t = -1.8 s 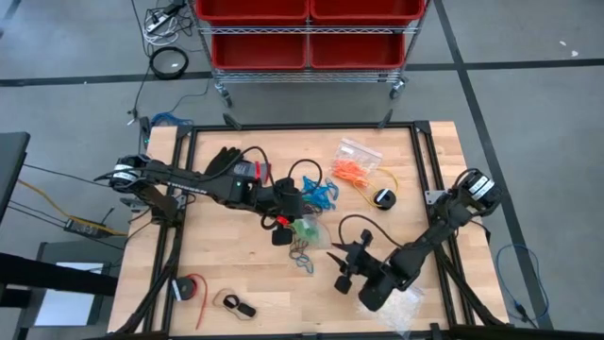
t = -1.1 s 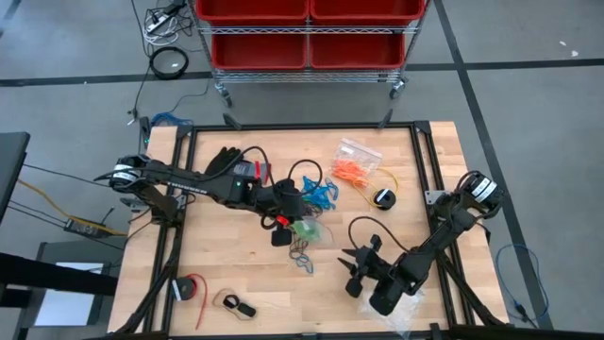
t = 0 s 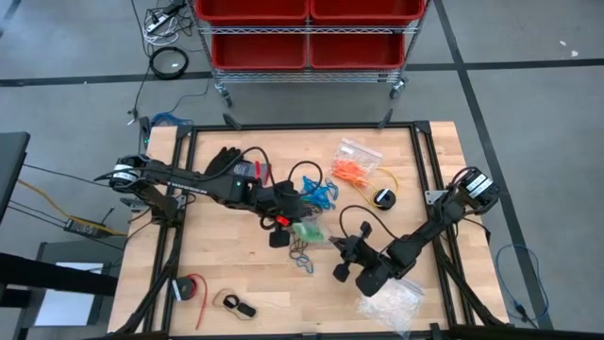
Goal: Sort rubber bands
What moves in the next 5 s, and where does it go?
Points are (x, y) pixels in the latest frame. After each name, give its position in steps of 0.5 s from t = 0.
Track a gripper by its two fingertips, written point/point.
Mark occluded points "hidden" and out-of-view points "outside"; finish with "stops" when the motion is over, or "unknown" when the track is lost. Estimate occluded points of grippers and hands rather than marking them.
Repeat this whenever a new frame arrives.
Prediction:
robot's left gripper: (301, 221)/(301, 221) (292, 231)/(292, 234) (291, 228)/(289, 236) (306, 225)/(304, 235) (311, 219)/(309, 230) (313, 220)/(311, 230) (316, 219)/(314, 228) (315, 223)/(313, 231) (314, 224)/(314, 225) stops
robot's right gripper: (330, 239)/(330, 239) (329, 247)/(329, 247) (328, 247)/(328, 247) (326, 236)/(326, 236) (323, 232)/(323, 232) (320, 231)/(320, 231) (320, 232)/(320, 232) (320, 232)/(320, 232) (319, 230)/(319, 229) (317, 234)/(317, 227) (314, 230)/(314, 230)

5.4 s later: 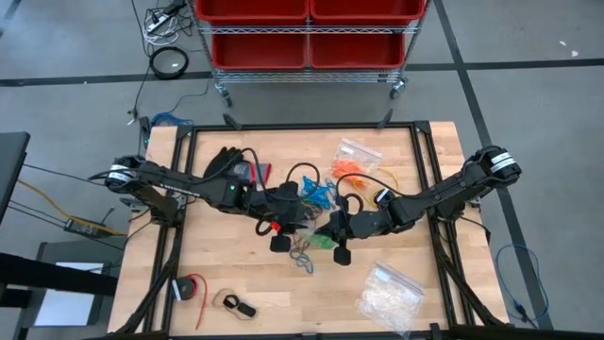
robot's left gripper: (308, 219)/(307, 226) (310, 211)/(308, 228) (311, 218)/(306, 237) (311, 227)/(308, 238) (309, 233)/(309, 233) (308, 233)/(308, 233) (308, 230)/(308, 230) (307, 228)/(307, 228) (304, 228)/(302, 238) (302, 223)/(299, 234) (305, 228)/(301, 238)

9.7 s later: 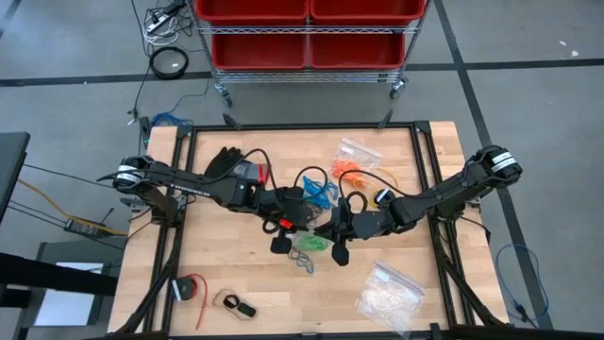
robot's left gripper: (308, 230)/(308, 230) (307, 232)/(307, 232) (304, 231)/(303, 234) (302, 227)/(301, 237) (302, 229)/(300, 235) (300, 233)/(299, 239) stops
robot's right gripper: (314, 233)/(315, 231) (315, 231)/(315, 231) (318, 228)/(318, 228) (316, 230)/(317, 228) (320, 230)/(321, 226) (321, 233)/(322, 230) (321, 233)/(322, 230) (328, 236)/(329, 232) (352, 245)/(353, 242) (345, 253)/(346, 249) (339, 254)/(340, 250)

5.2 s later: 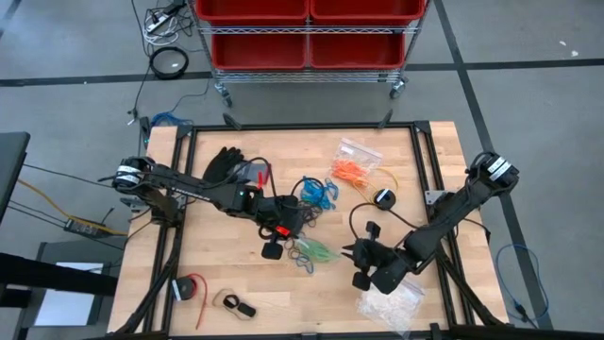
robot's left gripper: (298, 237)/(298, 238) (298, 237)/(298, 238) (298, 237)/(298, 238) (298, 237)/(298, 238) (298, 237)/(298, 238) (308, 236)/(308, 237) (326, 232)/(326, 233) stops

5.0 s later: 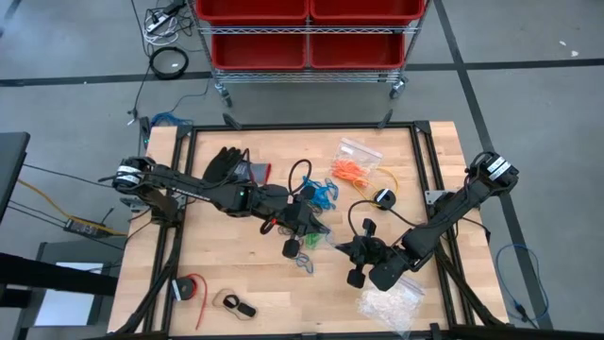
robot's left gripper: (328, 231)/(328, 232) (328, 231)/(328, 232) (328, 231)/(328, 232) (328, 231)/(328, 232) (330, 231)/(330, 231) (331, 231)/(331, 232) (322, 234)/(322, 235) (303, 234)/(303, 235) (303, 236)/(303, 237) (298, 233)/(298, 234) (299, 226)/(299, 233)

